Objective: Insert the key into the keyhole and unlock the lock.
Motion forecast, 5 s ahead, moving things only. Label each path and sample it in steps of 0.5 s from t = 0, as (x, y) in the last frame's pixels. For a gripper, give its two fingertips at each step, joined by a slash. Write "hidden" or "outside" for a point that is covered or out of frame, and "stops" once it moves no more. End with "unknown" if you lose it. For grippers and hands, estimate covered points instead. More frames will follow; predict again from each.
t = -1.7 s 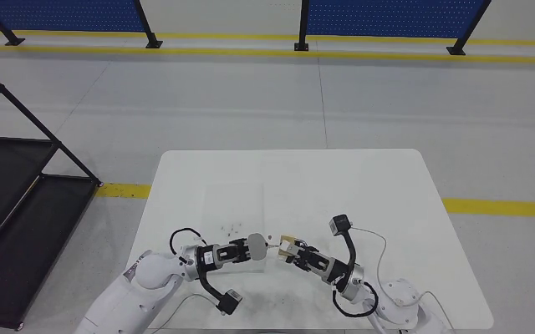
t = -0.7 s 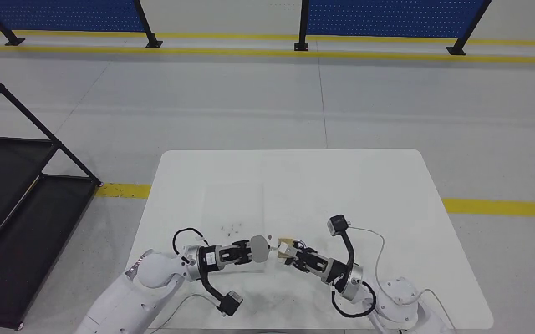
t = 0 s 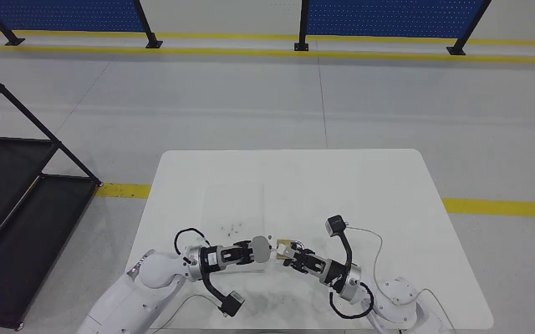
robot's left gripper: (272, 248)/(272, 248) (274, 249)/(274, 249) (263, 238)/(269, 244) (254, 217)/(260, 256) (252, 214)/(258, 268) (254, 206)/(259, 262) (259, 210)/(264, 264) (264, 225)/(259, 259) (262, 234)/(254, 236) (266, 244)/(260, 246) (273, 246)/(272, 247)

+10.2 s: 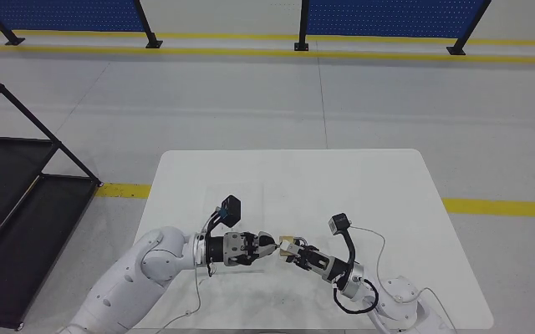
silver key: (278, 245) (278, 246) (278, 246) (278, 246) (278, 246) (278, 246) (278, 246) (278, 246) (279, 245) (281, 241) (287, 237)
robot's left gripper: (277, 246)/(277, 246) (278, 246)/(278, 246) (278, 246)/(279, 247) (279, 246)/(279, 247) (278, 244)/(278, 245) (279, 244)/(279, 245) (279, 245)/(279, 246) (279, 245)/(280, 245) (278, 241)/(278, 243) (227, 204)/(250, 255) (218, 201)/(243, 253)

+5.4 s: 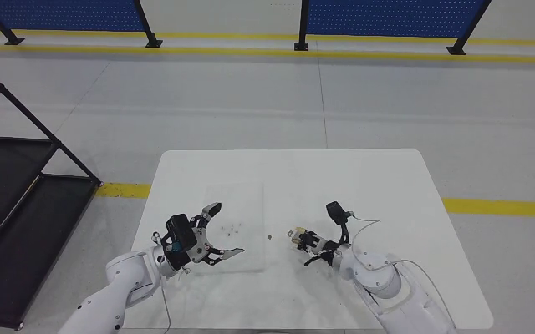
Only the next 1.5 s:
brass padlock: (300, 239) (295, 239) (291, 239) (287, 239)
robot's right gripper: (292, 234)/(293, 235) (292, 238)/(293, 238) (286, 231)/(299, 240) (285, 206)/(317, 223)

